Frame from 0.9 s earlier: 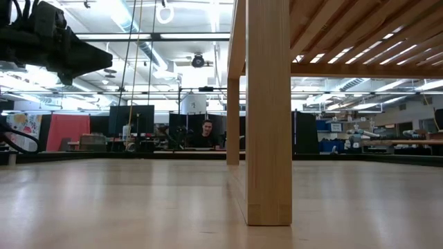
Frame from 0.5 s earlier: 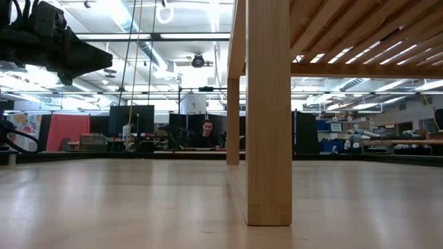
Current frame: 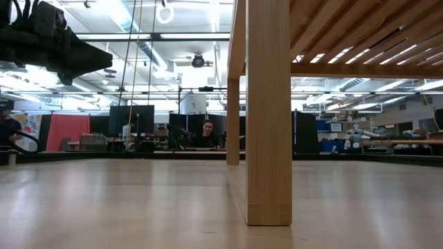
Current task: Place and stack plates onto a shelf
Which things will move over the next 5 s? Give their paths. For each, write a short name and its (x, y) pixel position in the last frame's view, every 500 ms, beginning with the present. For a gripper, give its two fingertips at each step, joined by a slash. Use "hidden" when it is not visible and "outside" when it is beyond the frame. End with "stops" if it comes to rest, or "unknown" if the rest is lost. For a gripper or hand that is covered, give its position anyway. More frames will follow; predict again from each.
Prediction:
robot's left gripper: (113, 62)/(113, 57) (113, 62)/(113, 57) (113, 62)/(113, 57) (113, 62)/(113, 57) (112, 66)/(111, 60) (118, 62)/(117, 57) (120, 68)/(117, 63) (121, 79)/(117, 75) (122, 74)/(119, 69) stops
robot's right gripper: (337, 35)/(338, 41) (336, 50)/(336, 56) (332, 66)/(331, 73) (334, 71)/(331, 79) (334, 71)/(331, 78) (334, 66)/(330, 74) stops

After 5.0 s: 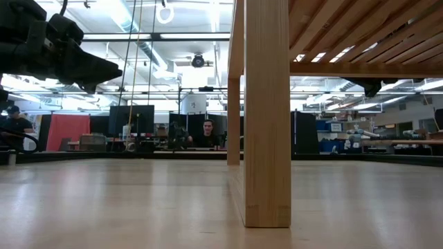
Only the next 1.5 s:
robot's left gripper: (123, 73)/(119, 68) (120, 56)/(116, 50) stops

